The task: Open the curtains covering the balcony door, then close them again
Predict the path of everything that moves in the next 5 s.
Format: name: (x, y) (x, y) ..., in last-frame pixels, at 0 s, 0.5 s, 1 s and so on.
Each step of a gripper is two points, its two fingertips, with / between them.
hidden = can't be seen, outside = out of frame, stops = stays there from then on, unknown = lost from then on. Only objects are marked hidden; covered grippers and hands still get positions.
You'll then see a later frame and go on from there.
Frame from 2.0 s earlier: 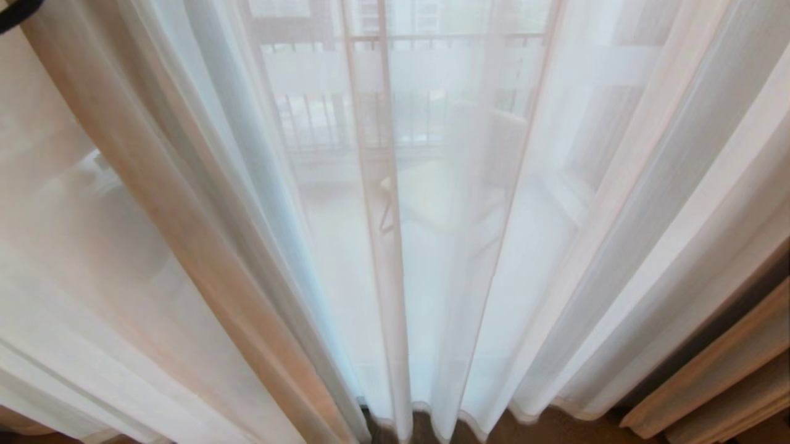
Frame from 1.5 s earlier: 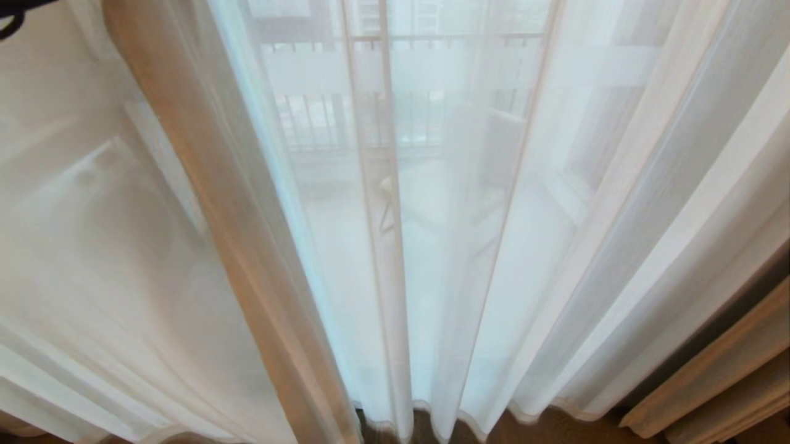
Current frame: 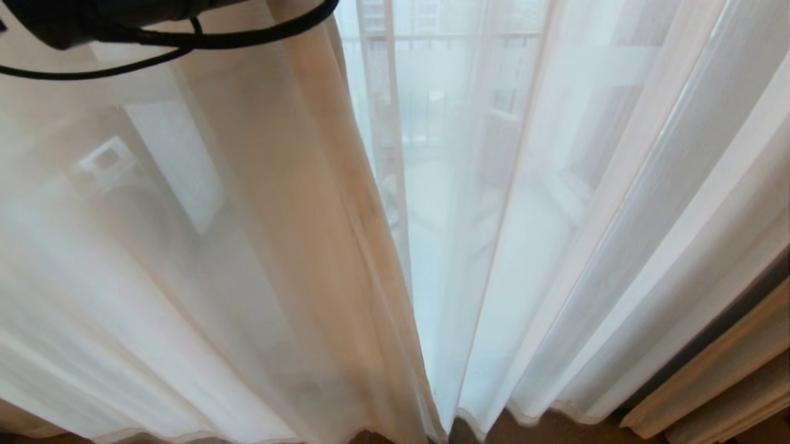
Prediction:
white sheer curtain: (377, 212) (370, 212) stops

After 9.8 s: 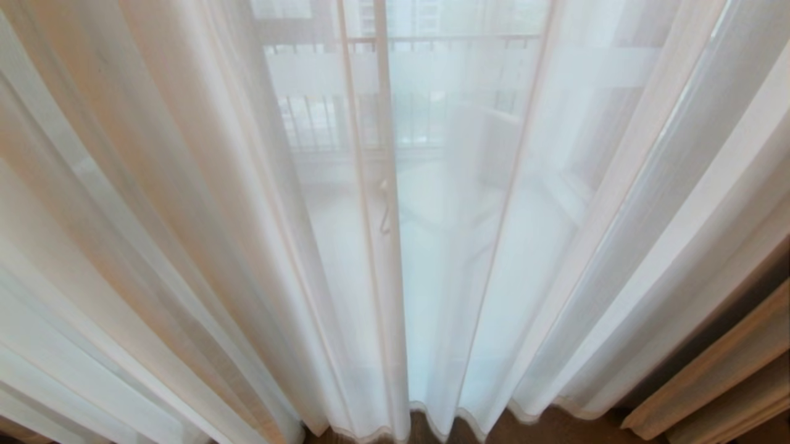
white sheer curtain: (364, 210) (360, 209) (355, 208) (350, 207) (342, 204) (331, 202) stops
brown blackout curtain: (733, 382) (724, 369) (715, 356) (705, 340) (692, 311) (684, 286) (682, 280) stops

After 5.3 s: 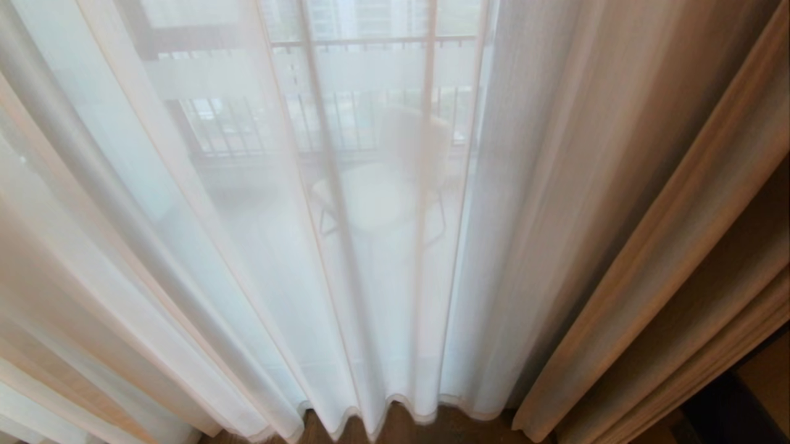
brown blackout curtain: (681, 279) (681, 279) (681, 279) (681, 279) (681, 279) (682, 279) (684, 281) (684, 284) (676, 275) (664, 254) (644, 232)
right gripper: outside outside outside outside (771, 36)/(789, 50) (763, 36)/(789, 51) (770, 37)/(789, 49) (784, 53)/(789, 59) (784, 33)/(789, 38) outside outside

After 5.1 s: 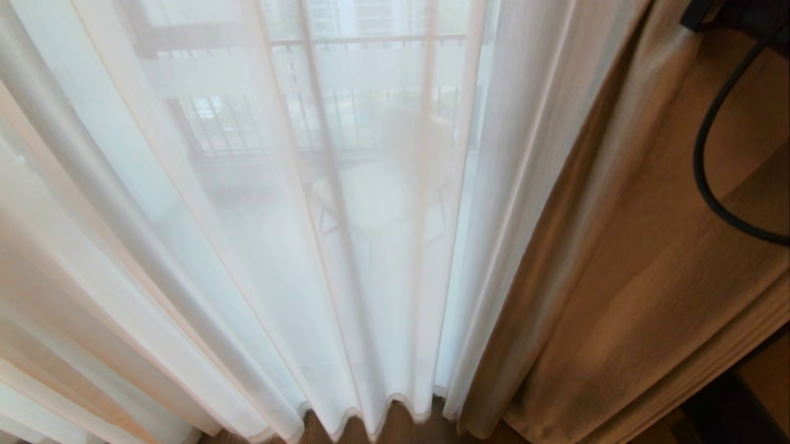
brown blackout curtain: (642, 229) (618, 215) (594, 204) (573, 200) (560, 198) (555, 197) (559, 199) (575, 203) (588, 205) (583, 198) (520, 193)

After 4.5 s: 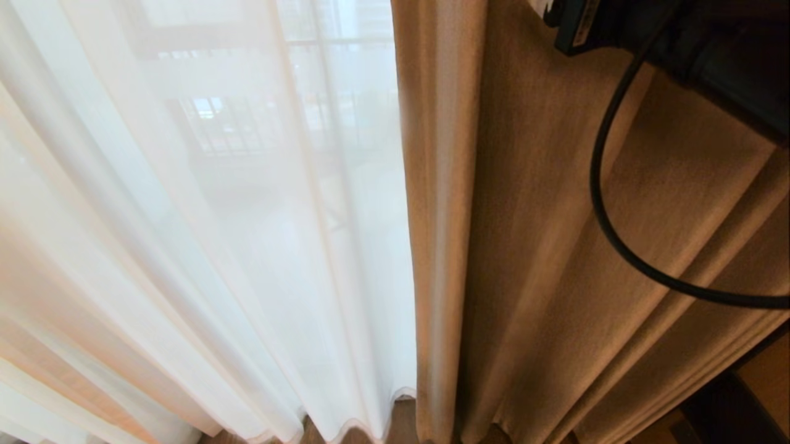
brown blackout curtain: (583, 197) (516, 193) (449, 188) (410, 189) (399, 192) (391, 196) (385, 201) (382, 206) (380, 209) stops

